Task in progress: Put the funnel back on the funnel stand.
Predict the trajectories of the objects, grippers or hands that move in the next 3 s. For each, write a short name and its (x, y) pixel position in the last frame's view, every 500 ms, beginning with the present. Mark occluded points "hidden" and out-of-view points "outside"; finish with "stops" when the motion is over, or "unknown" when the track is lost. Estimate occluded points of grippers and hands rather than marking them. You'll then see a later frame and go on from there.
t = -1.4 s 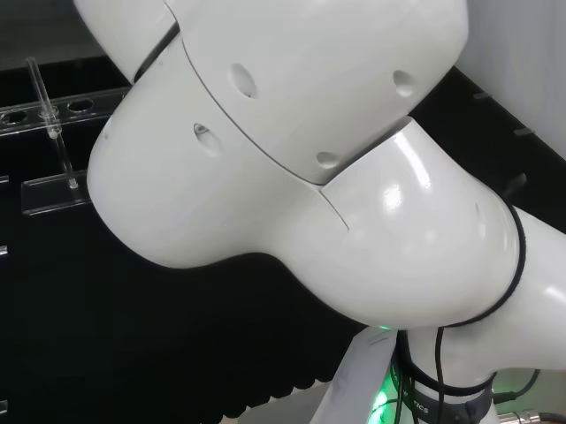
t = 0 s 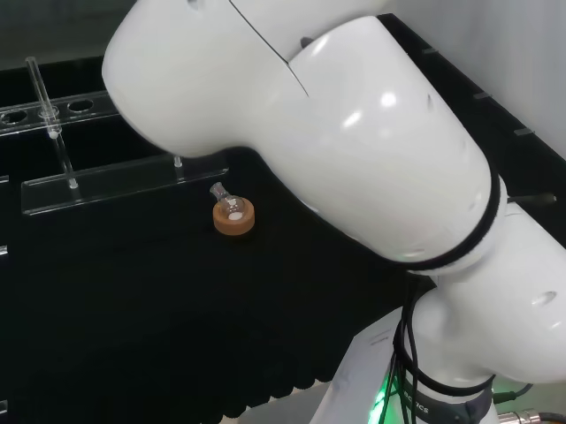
robot's hand: (220, 32) (202, 28) (196, 41) (195, 55) (196, 66) (178, 60) (189, 42)

